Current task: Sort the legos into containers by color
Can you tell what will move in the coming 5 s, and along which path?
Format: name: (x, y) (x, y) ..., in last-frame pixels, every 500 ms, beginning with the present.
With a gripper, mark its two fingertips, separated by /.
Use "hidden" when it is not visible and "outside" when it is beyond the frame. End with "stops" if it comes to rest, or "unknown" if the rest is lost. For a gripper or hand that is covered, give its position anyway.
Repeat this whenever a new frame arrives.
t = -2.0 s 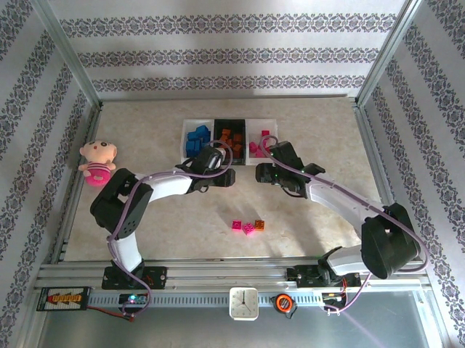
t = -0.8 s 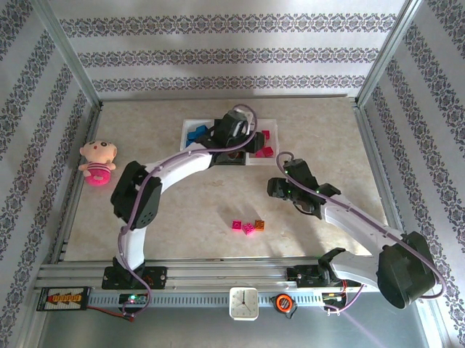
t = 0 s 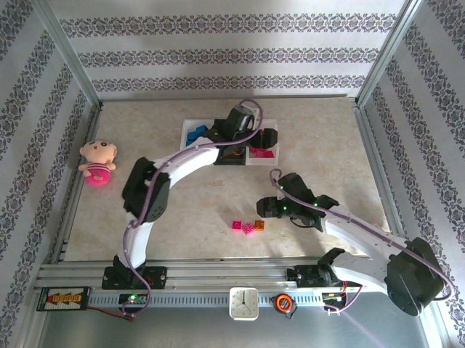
orange lego brick: (259, 225) (259, 225) hidden hidden hidden hidden (222, 136) stops
robot's left gripper: (257, 135)/(274, 137) (219, 167)/(238, 170) (200, 181)/(222, 183) (193, 182)/(216, 184) (181, 192)/(204, 194) (179, 198)/(203, 199) (177, 197)/(201, 197) (176, 196)/(200, 197) (176, 199)/(199, 199) (176, 199)/(199, 199) (178, 201)/(201, 202)
robot's right gripper: (259, 207)/(275, 206) (260, 232)/(274, 227) (253, 227)/(265, 223) (256, 221)/(263, 218) (228, 155)/(235, 153) (222, 141)/(233, 139) (231, 149)/(247, 147) (242, 216)/(256, 209) (241, 236)/(252, 228) (245, 231)/(250, 227) (242, 196)/(248, 193)

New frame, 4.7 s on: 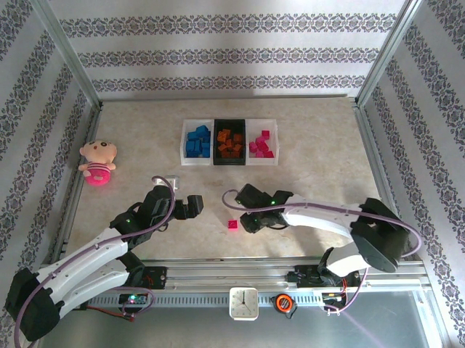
pink lego brick: hidden hidden hidden (225, 154) (225, 154) hidden hidden hidden hidden hidden (269, 143)
robot's right gripper: (248, 224)/(253, 220) (227, 167)/(232, 165) (220, 144)/(232, 142) (221, 145)/(235, 143) (220, 153)/(234, 150) (219, 154)/(233, 152) (219, 154)/(230, 153) (221, 155)/(227, 154) (253, 142)/(259, 142) (248, 154)/(265, 153) (229, 224)/(244, 215)

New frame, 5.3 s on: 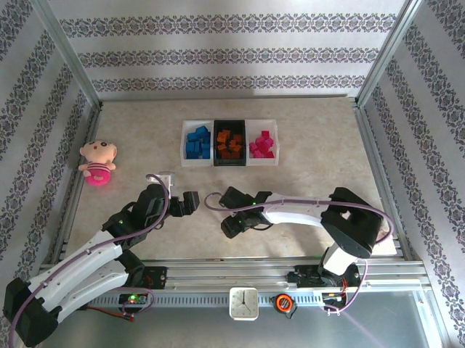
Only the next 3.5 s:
robot's left gripper: (170, 193)/(195, 194) (170, 194)/(194, 194) (166, 190)/(192, 190) (143, 172)/(170, 166) (122, 162)/(148, 157) (138, 168)/(163, 168) (133, 163)/(158, 162) (139, 160)/(163, 161)
robot's right gripper: (228, 230)/(241, 221) (225, 225)/(238, 216) (240, 195)/(245, 193) (252, 138)/(267, 139) (269, 139)/(295, 141) (300, 147)/(327, 149) (304, 159)/(329, 161) (305, 156)/(330, 158)

